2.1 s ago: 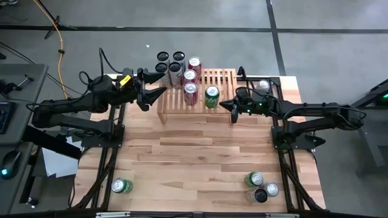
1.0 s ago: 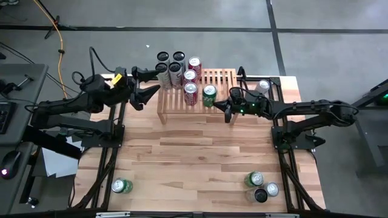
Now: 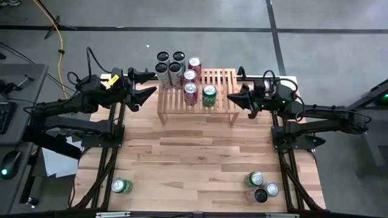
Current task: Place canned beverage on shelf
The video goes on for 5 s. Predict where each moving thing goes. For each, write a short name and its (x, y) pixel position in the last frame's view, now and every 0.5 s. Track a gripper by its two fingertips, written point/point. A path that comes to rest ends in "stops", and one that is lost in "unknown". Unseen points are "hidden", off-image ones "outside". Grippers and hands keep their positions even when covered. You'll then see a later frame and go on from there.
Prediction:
tall silver can with black top: (256, 195) (256, 195) (256, 195) (256, 195) hidden hidden hidden (216, 165) (207, 152) (197, 139) (190, 129)
robot's left gripper: (156, 74)/(157, 88) (156, 74)/(157, 88) (158, 77)/(159, 91) (160, 85)/(161, 98) (160, 85)/(162, 99) (160, 85)/(162, 99) (160, 84)/(161, 99) (168, 97)/(162, 112) (180, 120)/(177, 132) (189, 129)/(185, 141) (189, 129)/(186, 141)
robot's right gripper: (227, 96)/(227, 95) (229, 112)/(229, 103) (251, 155)/(262, 149) (258, 191)/(277, 189) (252, 200)/(271, 197) (250, 197)/(266, 195) (252, 203)/(261, 199) (229, 166)/(234, 161) (207, 137)/(209, 129) (203, 134)/(204, 125) (201, 132)/(201, 123)

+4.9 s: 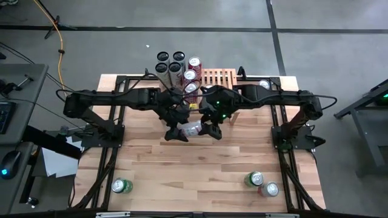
tall silver can with black top: (190, 129) (190, 128) (187, 123) (173, 104) (160, 93) (165, 93) (169, 93) (171, 95) stops
robot's left gripper: (190, 129)/(187, 141) (188, 129)/(185, 139) (183, 127)/(181, 135) (172, 102)/(173, 111) (164, 92)/(167, 99) (171, 90)/(176, 97) (173, 91)/(179, 98) (172, 90)/(180, 99) (170, 88)/(178, 98) (165, 84)/(172, 94) (165, 86)/(171, 94)
robot's right gripper: (199, 132)/(199, 123) (199, 130)/(200, 121) (201, 133)/(201, 121) (204, 118)/(207, 102) (204, 111)/(209, 95) (196, 104)/(202, 89) stops

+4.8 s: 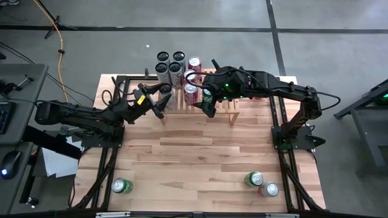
tall silver can with black top: (168, 97) (172, 95) (175, 92) (177, 88) stops
robot's left gripper: (164, 84)/(171, 94) (172, 87)/(177, 95) (172, 80)/(177, 87) (177, 78)/(182, 85) (175, 77)/(183, 86) (173, 75)/(181, 85) (164, 66)/(169, 78) (168, 83)/(165, 97) (163, 81)/(160, 95) stops
robot's right gripper: (194, 103)/(201, 88) (194, 103)/(201, 88) (191, 105)/(198, 89) (190, 105)/(196, 89) (190, 105)/(196, 89) (190, 105)/(196, 89) (197, 99)/(203, 82) (232, 94)/(241, 78) (248, 93)/(262, 82) (244, 137)/(252, 127) (251, 173)/(266, 164)

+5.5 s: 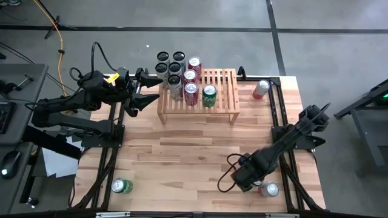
green soda can: (254, 179) (254, 179) (244, 162) (233, 129) (235, 72) (229, 86) (231, 94) (222, 107) (210, 118) stops
robot's left gripper: (163, 81)/(160, 95) (163, 81)/(160, 95) (162, 76)/(160, 89) (163, 75)/(161, 88) (163, 74)/(161, 87) (162, 73)/(161, 86) (186, 83)/(188, 96) (208, 101)/(206, 115) (209, 114)/(206, 127) (207, 118)/(204, 131) (208, 117)/(205, 130)
robot's right gripper: (249, 185)/(264, 175) (249, 186)/(262, 176) (255, 182)/(262, 172) (237, 135)/(245, 126) (239, 76)/(249, 71) (232, 91)/(240, 86) (240, 92)/(246, 85) (228, 116)/(231, 106) (217, 122)/(219, 111) (211, 120)/(214, 109) (211, 119)/(214, 109)

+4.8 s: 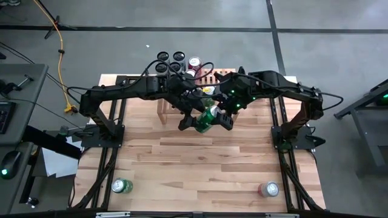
green soda can: (207, 119) (209, 117) (209, 116) (202, 109) (194, 101) (189, 99) (190, 107) (190, 111) (196, 113) (208, 108) (221, 96)
robot's left gripper: (207, 118)/(204, 131) (208, 116)/(206, 127) (208, 114)/(206, 125) (198, 111)/(197, 122) (192, 99)/(192, 110) (188, 93)/(188, 103) (193, 111)/(188, 121) (195, 110)/(190, 120) (196, 110)/(190, 120) (193, 100)/(186, 113) (174, 82)/(168, 98)
robot's right gripper: (211, 119)/(214, 109) (211, 118)/(214, 108) (211, 119)/(214, 107) (215, 107)/(220, 94) (221, 106)/(227, 92) (194, 95)/(197, 83) (189, 108)/(188, 96) (189, 114)/(186, 100) (190, 113)/(187, 103) (211, 100)/(210, 88) (228, 95)/(232, 84)

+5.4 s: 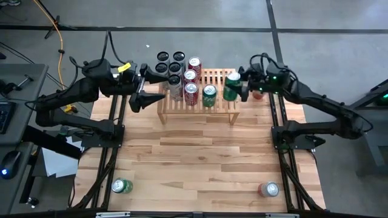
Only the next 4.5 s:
green soda can: (232, 87) (219, 83) (216, 82) (214, 83) (214, 84) (213, 84) (213, 84) (213, 83) stops
robot's left gripper: (169, 80)/(166, 96) (169, 75)/(169, 90) (169, 75)/(169, 89) (169, 75)/(169, 89) (169, 75)/(169, 90) (169, 76)/(170, 91) (169, 77)/(170, 91) stops
robot's right gripper: (227, 84)/(231, 76) (213, 78)/(219, 69) (210, 80)/(215, 71) (209, 80)/(216, 69) (211, 71)/(218, 62) (218, 81)/(222, 67) (220, 78)/(219, 68) (218, 82)/(216, 72) (215, 88)/(212, 76) (214, 84)/(213, 74)

